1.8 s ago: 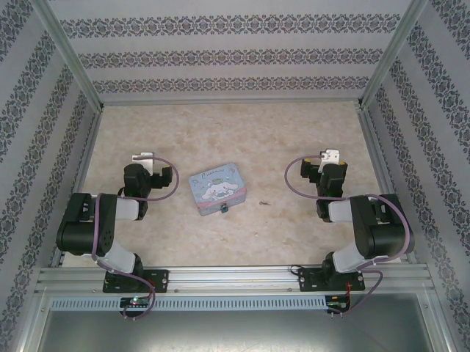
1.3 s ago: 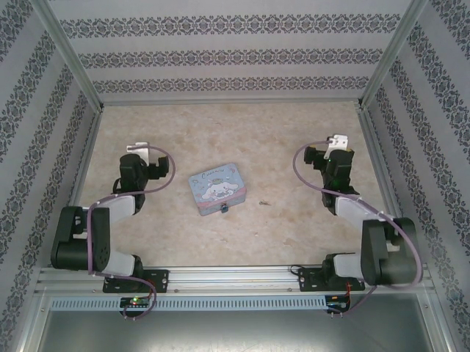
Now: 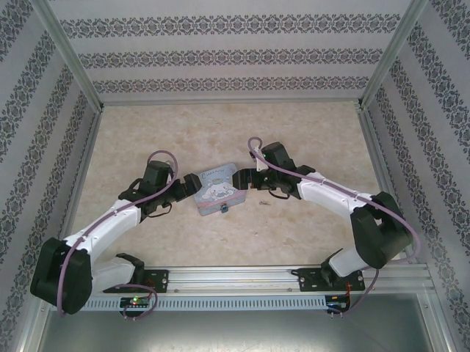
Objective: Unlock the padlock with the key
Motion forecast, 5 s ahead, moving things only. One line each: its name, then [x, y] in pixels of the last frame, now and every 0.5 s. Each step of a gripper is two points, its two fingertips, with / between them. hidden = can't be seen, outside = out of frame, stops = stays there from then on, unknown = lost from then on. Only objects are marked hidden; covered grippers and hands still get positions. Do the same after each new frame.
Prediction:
blue cartoon tin box: [217, 189] [217, 189] [221, 178] [224, 165] stops
small blue padlock: [224, 209] [224, 209] [223, 198] [224, 184] stops
robot's left gripper: [178, 194]/[198, 184] [191, 191]/[210, 181] [198, 173]/[218, 163] [201, 160]/[221, 150] [183, 154]/[202, 143] [193, 169]/[213, 160] [197, 171]/[216, 161] stops
robot's right gripper: [234, 181]/[251, 181] [232, 184]/[246, 184] [234, 174]/[245, 176] [234, 161]/[247, 165] [246, 166]/[262, 169] [253, 198]/[271, 198] [252, 205]/[268, 204] [249, 202]/[265, 201] [250, 200]/[268, 198] [243, 200]/[268, 201] [248, 183]/[272, 191]

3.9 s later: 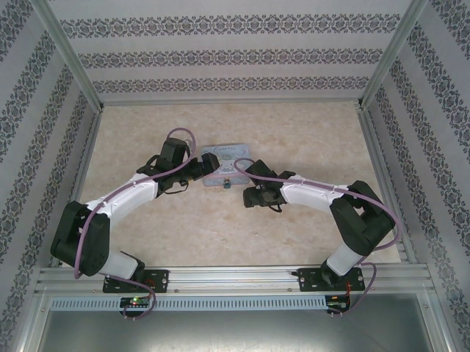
robot's right gripper: [250, 200]/[267, 198] [247, 200]/[266, 200] [244, 187]/[268, 193] [252, 192]/[268, 201] [250, 197]/[263, 206] [253, 196]/[265, 205] [253, 197]/[263, 204] [256, 200]/[263, 204] [259, 201]/[261, 202] [259, 200]/[259, 200] [259, 194]/[260, 194]

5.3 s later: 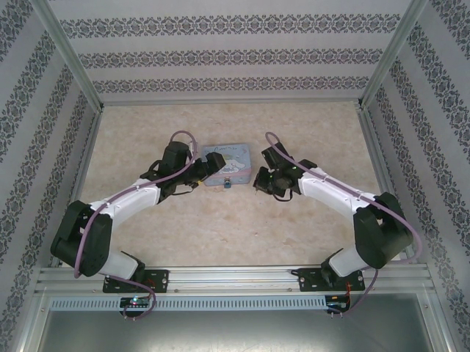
small silver keys on a ring: [256, 189] [249, 172] [250, 170] [249, 168] [249, 169] [249, 169] [249, 169] [252, 170] [256, 171] [260, 160] [260, 159]
robot's left gripper: [209, 174]/[225, 163] [224, 174]/[236, 165] [236, 171]/[243, 166] [241, 171]/[246, 167] [243, 173]/[247, 170] [245, 170]/[249, 167] [247, 169]/[249, 168] [249, 168]/[249, 168] [251, 171]/[251, 171] [258, 157]/[258, 157] [257, 159]/[257, 159]
robot's right gripper: [259, 186]/[260, 186] [250, 169]/[250, 169] [252, 167]/[252, 167] [251, 164]/[251, 164] [251, 165]/[251, 165] [251, 166]/[252, 166] [251, 166]/[251, 166] [252, 166]/[252, 166] [262, 154]/[270, 167] [279, 152]/[287, 163] [270, 149]/[275, 153]

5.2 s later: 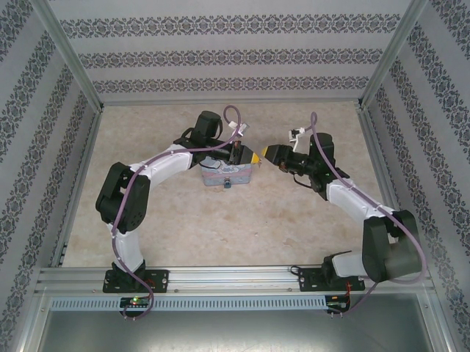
robot's left gripper: [257, 160]/[257, 160] [257, 160]/[257, 160] [257, 158]/[257, 158] [258, 157]/[258, 157] [258, 157]/[258, 157] [258, 157]/[258, 157] [258, 157]/[258, 157] [258, 157]/[258, 157] [258, 157]/[258, 157] [253, 153]/[257, 151] [242, 158]/[247, 152]

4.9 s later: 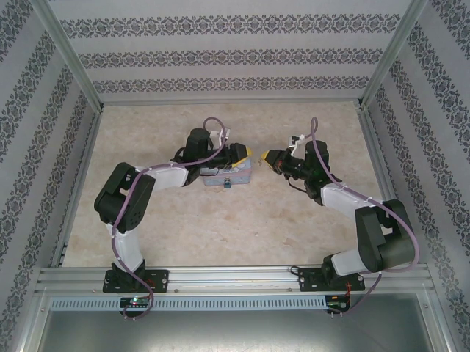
small silver keys on a ring: [260, 161] [256, 155] [256, 156] [256, 156] [256, 155] [255, 154] [255, 154] [254, 155] [254, 151] [253, 150] [249, 158]
robot's left gripper: [245, 157]/[250, 153] [246, 150]/[248, 142] [246, 153]/[248, 145] [249, 153]/[250, 147] [251, 150]/[252, 146] [251, 148]/[251, 148] [259, 141]/[259, 141] [252, 146]/[252, 146] [255, 144]/[255, 144] [254, 144]/[254, 144] [244, 145]/[249, 138]
robot's right gripper: [262, 156]/[262, 156] [258, 152]/[258, 152] [259, 151]/[259, 151] [259, 151]/[259, 151] [259, 150]/[259, 151] [259, 150]/[259, 150] [273, 143]/[277, 154] [265, 150]/[270, 157] [253, 152]/[256, 155] [254, 152]/[254, 152] [257, 156]/[257, 156]

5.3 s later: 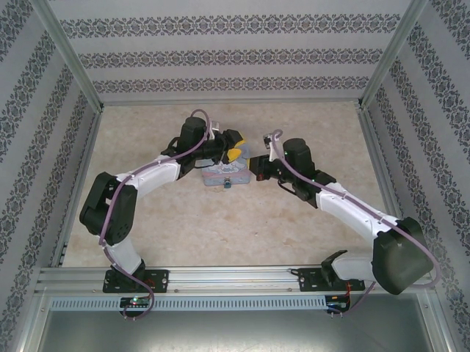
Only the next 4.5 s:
small silver keys on a ring: [247, 163] [248, 163] [248, 159] [247, 158] [247, 157] [247, 151] [247, 146] [247, 143] stops
robot's left gripper: [240, 151]/[245, 141] [243, 156]/[247, 147] [242, 159]/[246, 151] [244, 158]/[246, 154] [245, 156]/[245, 156] [247, 149]/[247, 149] [246, 136]/[247, 136] [243, 134]/[243, 134] stops
robot's right gripper: [248, 161]/[249, 161] [249, 161]/[249, 161] [248, 160]/[248, 160] [247, 162]/[247, 162] [244, 163]/[251, 160] [271, 140]/[282, 143] [254, 145]/[259, 156] [246, 143]/[246, 157] [246, 139]/[245, 149] [243, 141]/[242, 145]

